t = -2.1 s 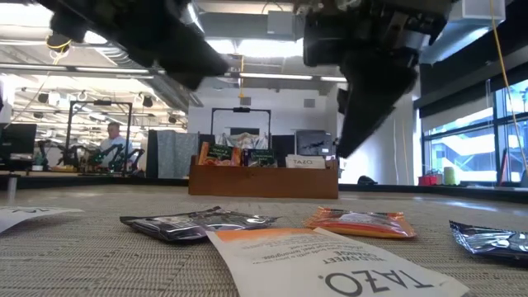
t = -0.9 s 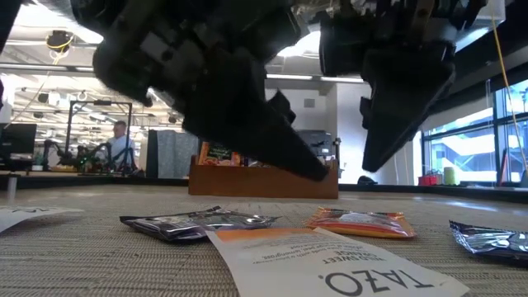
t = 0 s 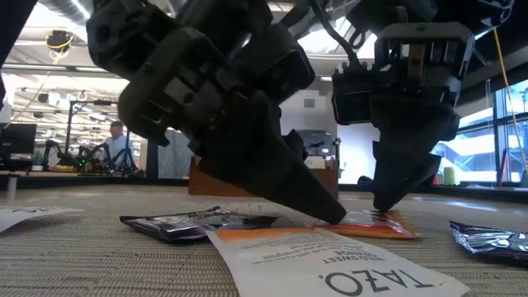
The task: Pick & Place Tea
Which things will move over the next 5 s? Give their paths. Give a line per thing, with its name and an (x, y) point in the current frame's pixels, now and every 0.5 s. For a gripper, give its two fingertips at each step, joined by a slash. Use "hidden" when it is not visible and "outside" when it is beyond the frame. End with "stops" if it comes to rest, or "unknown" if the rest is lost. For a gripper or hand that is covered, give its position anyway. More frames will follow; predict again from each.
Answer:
orange tea packet: (364, 224) (363, 223) (365, 223) (368, 222) (368, 222) (368, 222) (366, 222) (365, 222) (356, 212) (321, 158) (291, 105)
dark purple tea packet: (502, 243) (502, 243) (503, 243) (503, 243) (503, 243) (503, 243) (502, 243) (501, 243) (496, 242) (480, 237) (480, 237)
white and orange Tazo packet: (326, 266) (326, 266) (328, 266) (342, 251) (345, 248) (345, 250) (344, 250) (343, 250) (335, 250) (304, 250) (304, 250)
robot's left gripper: (338, 215)/(332, 211) (335, 220)/(330, 217) (331, 233)/(323, 233) (323, 247)/(309, 256) (320, 251)/(307, 261) (322, 248)/(309, 258) (323, 248)/(310, 257) (323, 247)/(311, 257) (317, 211)/(306, 217) (278, 57)/(271, 49) (254, 69)/(252, 58)
robot's right gripper: (378, 195)/(379, 208) (373, 198)/(375, 210) (361, 191)/(366, 204) (363, 197)/(369, 209) (375, 206)/(384, 217) (380, 203)/(388, 216) (379, 208)/(385, 221) (385, 212)/(388, 217) (382, 210)/(382, 211) (350, 127)/(350, 128) (316, 90)/(316, 90)

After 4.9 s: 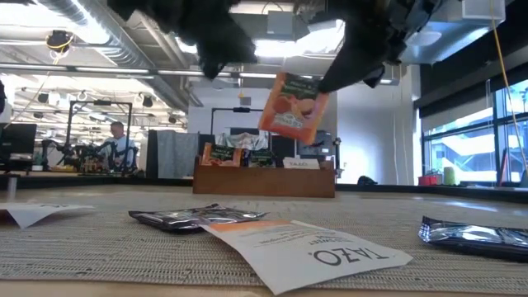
orange tea packet: (295, 108) (276, 95) (268, 88) (269, 87) (265, 90) (257, 99) (248, 108) (239, 106) (237, 105) (234, 90) (232, 111)
robot's left gripper: (257, 58)/(256, 47) (254, 68)/(253, 58) (254, 67)/(252, 57) (257, 68)/(254, 60) (261, 55)/(259, 46) (247, 67)/(245, 58) (257, 82)/(254, 74) (252, 81)/(250, 73) (246, 76)/(246, 76) (230, 77)/(230, 77) (236, 87)/(236, 87)
robot's right gripper: (321, 92)/(321, 92) (296, 76)/(296, 76) (296, 75)/(296, 75) (304, 79)/(304, 79) (298, 73)/(298, 73) (293, 95)/(293, 95) (279, 102)/(279, 103) (268, 90)/(268, 90) (269, 90)/(269, 90) (298, 64)/(298, 69) (310, 66)/(310, 69)

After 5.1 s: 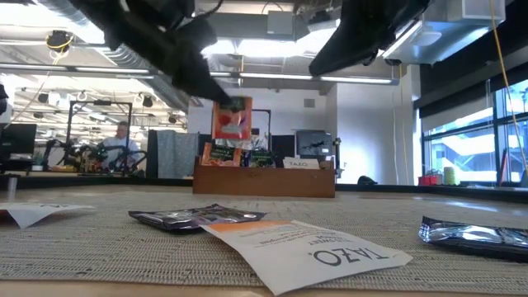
orange tea packet: (232, 118) (226, 134) (222, 155) (220, 165) stops
dark purple tea packet: (196, 218) (196, 218) (196, 218) (196, 218) (196, 218) (196, 218) (196, 218) (200, 217) (206, 216) (212, 216) (218, 213)
white and orange Tazo packet: (304, 250) (304, 250) (304, 250) (305, 250) (305, 251) (305, 251) (305, 251) (307, 249) (311, 247) (315, 245) (317, 243)
robot's left gripper: (231, 100)/(231, 100) (224, 118)/(224, 118) (218, 145)/(218, 145) (217, 155)/(217, 155) (217, 154)/(218, 154) (226, 121)/(227, 123) (210, 85)/(199, 76) (172, 134)/(151, 123) (150, 207)/(118, 199) (159, 228)/(130, 223) (171, 229)/(148, 225)
robot's right gripper: (310, 70)/(311, 73) (305, 77)/(306, 80) (303, 83)/(304, 86) (304, 84)/(305, 86) (305, 85)/(306, 88) (305, 85)/(306, 88) (292, 89)/(293, 92) (260, 123)/(261, 134) (248, 160)/(261, 187) (247, 153)/(262, 185) (252, 186)/(268, 213)

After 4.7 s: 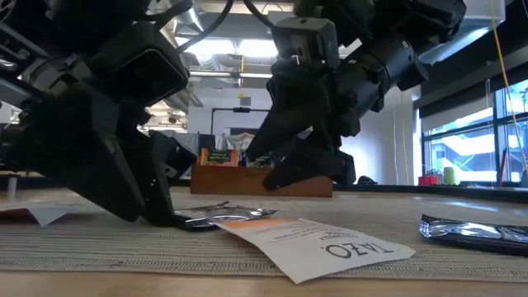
dark purple tea packet: (214, 215) (220, 212) (226, 208) (230, 204) (227, 195) (224, 187) (224, 178) (240, 167) (256, 156) (269, 148) (268, 154)
dark purple tea packet: (479, 233) (478, 232) (477, 231) (475, 229) (473, 229) (470, 229) (467, 229) (466, 230) stops
white and orange Tazo packet: (316, 244) (318, 242) (321, 239) (322, 237) (322, 237) (321, 237) (318, 238) (310, 241) (301, 243) (295, 245) (295, 245)
robot's left gripper: (165, 229)/(140, 224) (171, 230)/(149, 226) (177, 229)/(156, 226) (188, 226)/(171, 224) (188, 226)/(172, 224) (185, 227)/(167, 226) (147, 223)/(117, 215) (111, 106)/(75, 82) (116, 67)/(84, 42) (136, 107)/(112, 94) (137, 110)/(113, 97)
robot's right gripper: (249, 156)/(264, 187) (251, 187)/(267, 214) (252, 183)/(268, 214) (245, 172)/(261, 206) (248, 187)/(262, 211) (251, 194)/(256, 202) (248, 167)/(249, 168) (269, 111)/(269, 111) (278, 114)/(278, 113) (278, 150)/(278, 150) (274, 156)/(274, 156)

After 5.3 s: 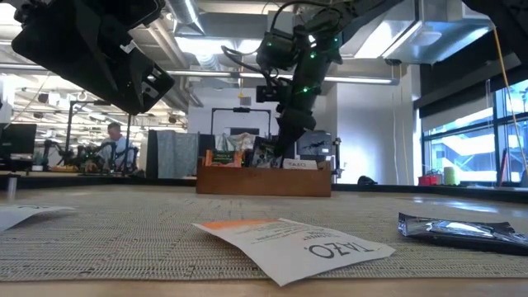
dark purple tea packet: (267, 158) (265, 162) (263, 167) stops
robot's left gripper: (136, 111)/(113, 98) (136, 111)/(113, 98) (142, 112)/(121, 100) (218, 84)/(202, 73) (354, 139)/(341, 130) (451, 214)/(448, 213) (438, 219)/(440, 222) (428, 231)/(430, 233) (411, 247)/(411, 248) stops
robot's right gripper: (276, 156)/(275, 155) (272, 154)/(272, 152) (277, 128)/(278, 130) (334, 119)/(331, 127) (421, 126)/(416, 140) (455, 132)/(449, 146) (467, 158)/(464, 173) (476, 198)/(477, 220) (485, 205)/(493, 227) (502, 198)/(519, 228) (506, 217)/(518, 238)

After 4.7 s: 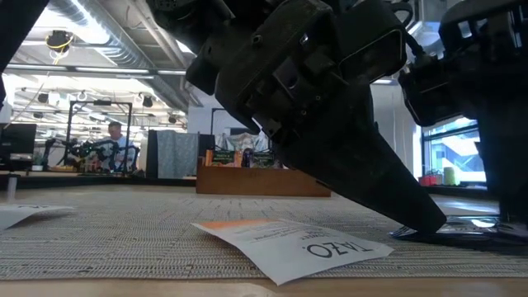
dark purple tea packet: (465, 232) (464, 230) (464, 227) (463, 225) (396, 169) (328, 117) (264, 105) (224, 111) (220, 102) (202, 91) (200, 90)
white and orange Tazo packet: (293, 245) (292, 245) (290, 245) (289, 245) (283, 244) (279, 243) stops
robot's left gripper: (410, 250)/(410, 251) (410, 251)/(410, 252) (410, 250)/(411, 252) (411, 248)/(411, 250) (331, 98)/(321, 83) (239, 57)/(231, 46) (234, 45)/(228, 34) (226, 61)/(219, 51) (222, 65)/(214, 57) (229, 57)/(221, 49) (222, 61)/(214, 53)
robot's right gripper: (505, 198)/(520, 227) (506, 223)/(517, 244) (515, 226)/(519, 239) (511, 217)/(511, 218) (483, 175)/(482, 176) (352, 103)/(352, 103) (291, 100)/(291, 100) (250, 99)/(250, 99) (241, 86)/(241, 86) (230, 79)/(230, 79) (229, 80)/(229, 80)

